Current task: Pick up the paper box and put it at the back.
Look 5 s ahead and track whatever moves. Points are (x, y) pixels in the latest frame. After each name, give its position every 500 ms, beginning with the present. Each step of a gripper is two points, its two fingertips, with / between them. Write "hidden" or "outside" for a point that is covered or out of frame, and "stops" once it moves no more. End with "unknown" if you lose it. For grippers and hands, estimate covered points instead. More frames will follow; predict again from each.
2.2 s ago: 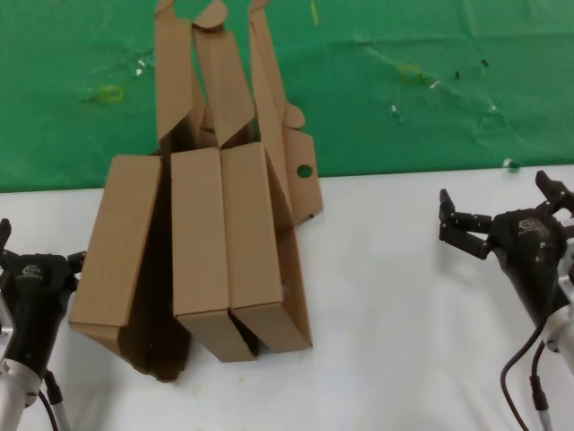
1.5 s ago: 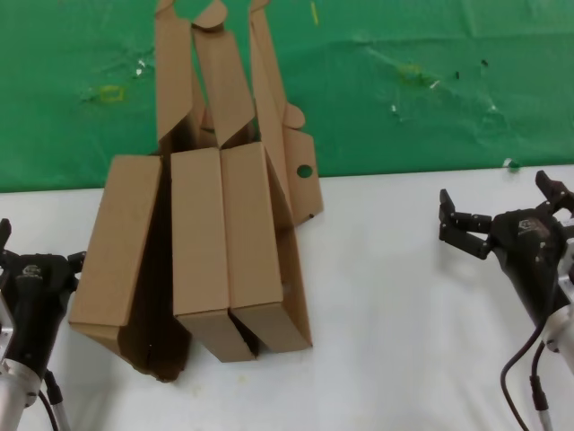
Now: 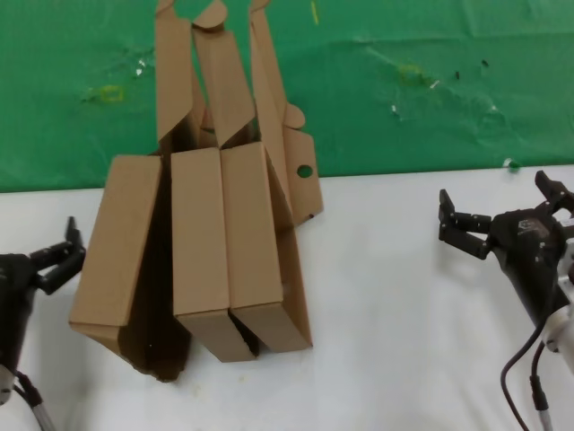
open brown cardboard box: (268, 208) (268, 208) (268, 208) (268, 208) (268, 208) (268, 208) (267, 208) (276, 208) (269, 209) (274, 209) (311, 189)
open brown cardboard box: (147, 221) (151, 221) (154, 222) (152, 221) (149, 221) (149, 221) (151, 221) (165, 223) (151, 221) stops
left gripper: (0, 221)/(72, 217) (0, 209)/(88, 210) (0, 196)/(105, 203) (0, 200)/(103, 205) (0, 207)/(96, 209) (0, 207)/(114, 216) (3, 210)/(120, 220) (14, 208)/(135, 218) (0, 215)/(114, 219) stops
right gripper: (443, 190)/(540, 172) (445, 190)/(542, 172) (447, 190)/(544, 171) (421, 228)/(512, 178) (388, 276)/(473, 188) (361, 391)/(398, 273) (312, 392)/(345, 274) (274, 375)/(307, 276) (251, 363)/(287, 300) (262, 345)/(289, 320) (290, 336)/(299, 321)

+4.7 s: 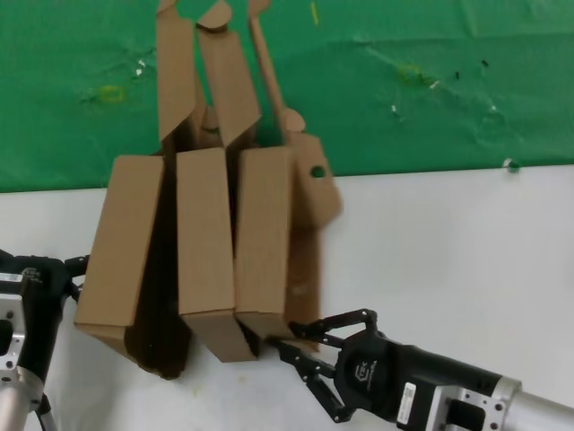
open brown cardboard box: (282, 207) (331, 177) (420, 105) (504, 50) (502, 47) (479, 55) (456, 63) (450, 74) (448, 82) stops
open brown cardboard box: (149, 221) (149, 221) (149, 221) (149, 221) (149, 221) (149, 221) (149, 221) (149, 221) (149, 221) (161, 223) (157, 222)
left gripper: (0, 214)/(115, 218) (0, 214)/(114, 218) (0, 216)/(112, 219) (0, 216)/(112, 219) (0, 219)/(110, 221) (0, 221)/(107, 222) (0, 224)/(104, 224) (0, 222)/(106, 223) (0, 224)/(103, 224) (13, 217)/(131, 224) (12, 218)/(128, 224)
right gripper: (268, 339)/(290, 327) (304, 333)/(305, 318) (393, 243)/(384, 231) (495, 176)/(491, 168) (500, 164)/(499, 157) (481, 164)/(481, 157) (463, 164)/(463, 156) (463, 170)/(462, 131) (468, 144)/(469, 59) (422, 21)/(489, 0) (432, 0)/(525, 0)

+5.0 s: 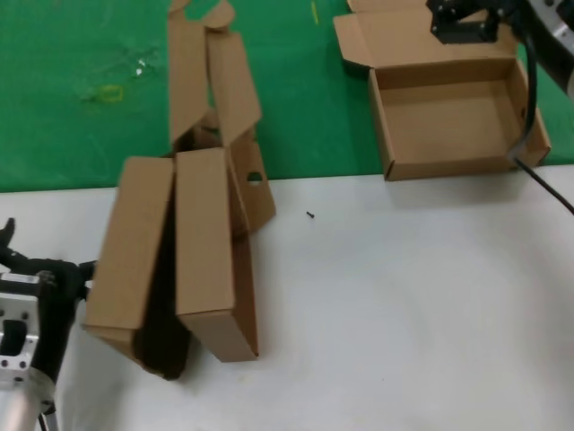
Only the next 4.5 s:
left gripper: (12, 218)/(128, 224) (0, 222)/(90, 222) (0, 222)/(84, 219) (0, 221)/(90, 220) (0, 220)/(97, 220) (0, 220)/(102, 220) (1, 220)/(106, 220) stops
right gripper: (432, 0)/(525, 0) (434, 0)/(536, 0) (413, 0)/(518, 0) (397, 29)/(504, 0) (390, 64)/(498, 17) (406, 110)/(509, 70) (430, 159)/(529, 136) (445, 189)/(542, 172) stops

